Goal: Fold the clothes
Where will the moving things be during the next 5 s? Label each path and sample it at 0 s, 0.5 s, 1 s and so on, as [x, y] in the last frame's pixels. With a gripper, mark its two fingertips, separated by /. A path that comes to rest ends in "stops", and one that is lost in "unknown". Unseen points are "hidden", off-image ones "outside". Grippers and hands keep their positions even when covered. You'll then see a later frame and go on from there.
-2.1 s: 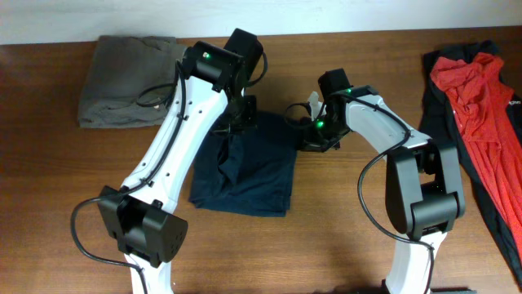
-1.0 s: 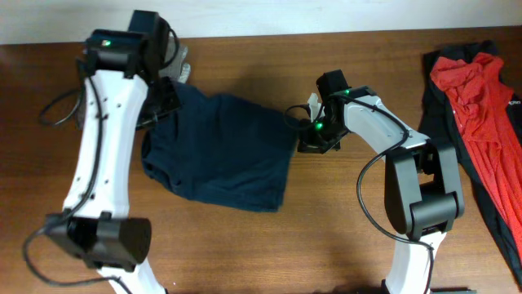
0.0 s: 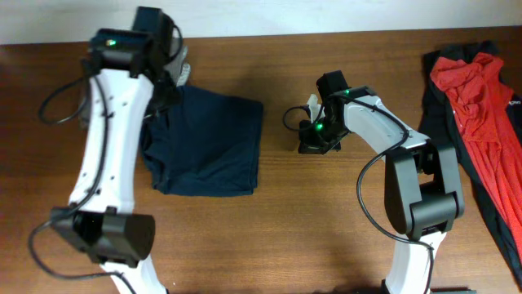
navy blue shorts: [203, 142] [219, 145] stops
robot's left gripper: [155, 113]/[155, 113] [198, 110]/[198, 110] [216, 118]/[216, 118] [229, 123]/[233, 123] [240, 128]/[242, 128] [249, 137]/[259, 138] [150, 128]/[185, 117] [184, 151]/[193, 149] [188, 163]/[197, 161] [175, 135]/[188, 132] [170, 118]/[215, 113]
robot's right gripper: [299, 151]/[300, 151] [291, 156]/[292, 156] [292, 156]/[293, 156] [292, 156]/[293, 156] [296, 154]/[297, 154] [292, 151]/[302, 153] [273, 115]/[273, 115] [237, 114]/[238, 114] [262, 113]/[262, 113] [283, 93]/[286, 93] [330, 84]/[369, 80]

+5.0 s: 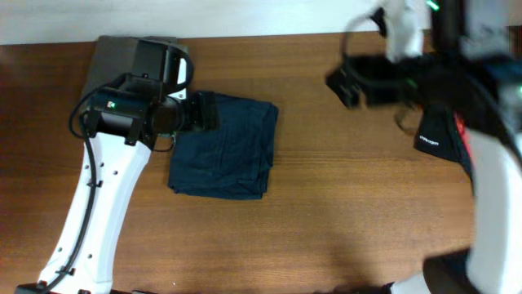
robot's right gripper: [330, 84]/[369, 80] [378, 188]/[430, 177] [399, 230]/[453, 218] [400, 228]/[455, 217] [409, 220]/[464, 222] [384, 206]/[431, 206] [385, 211]/[433, 210] [384, 203]/[435, 197] [368, 184]/[415, 175] [360, 183]/[403, 176] [362, 183]/[405, 178]

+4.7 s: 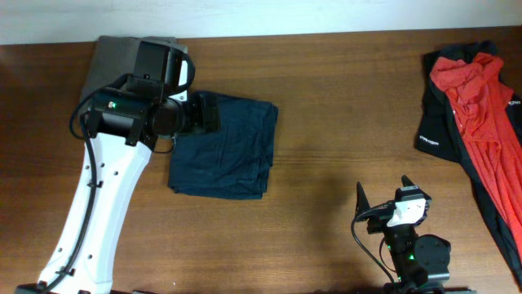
navy blue shorts: [223, 145] [223, 145] [223, 145] [223, 145] [223, 145] [223, 145] [223, 145] [223, 145] [221, 123] [218, 96] [199, 77]
robot's left gripper: [171, 121]/[216, 115] [171, 121]/[216, 115] [171, 121]/[216, 115] [171, 121]/[216, 115] [177, 121]/[221, 115] [163, 128]/[205, 121] [172, 138]/[206, 131] [175, 145]/[205, 140] [201, 143]/[202, 143] [193, 89]/[194, 89] [183, 69]/[184, 69]

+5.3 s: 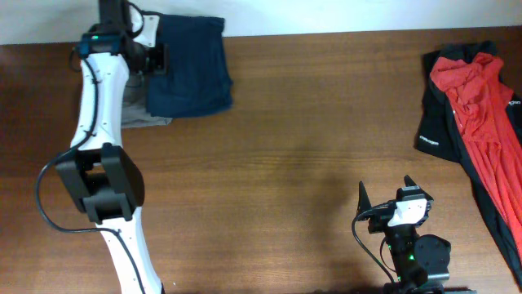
navy blue shorts: [188, 67] [168, 64] [156, 58] [140, 58] [132, 62] [130, 64] [128, 64] stops
robot's left gripper: [164, 63]/[165, 63] [142, 58]/[144, 58] [128, 52]/[130, 52] [104, 56]/[106, 55] [90, 54]/[103, 53] [85, 63]/[109, 59] [102, 80]/[102, 80] [112, 103]/[112, 103] [123, 37]/[123, 37] [176, 74]/[181, 73] [157, 56]/[176, 55]

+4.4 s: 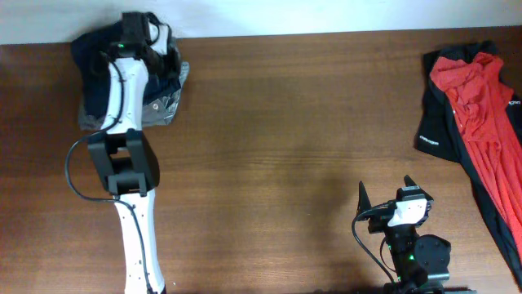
robot's left gripper: [175, 70]/[180, 69] [165, 65]/[174, 64] [146, 50]/[189, 50] [161, 60]/[203, 60] [203, 92]/[249, 111] [141, 153]/[193, 165] [127, 175]/[177, 177] [117, 181]/[165, 177] [123, 183]/[170, 180] [131, 188]/[175, 186] [131, 188]/[176, 186]

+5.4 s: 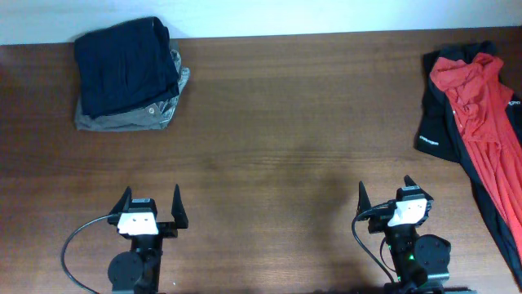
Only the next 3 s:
robot's right gripper: [362, 183]/[405, 178] [363, 183]/[407, 178] [374, 170]/[422, 167] [370, 173]/[416, 170] [366, 178]/[410, 175] stops

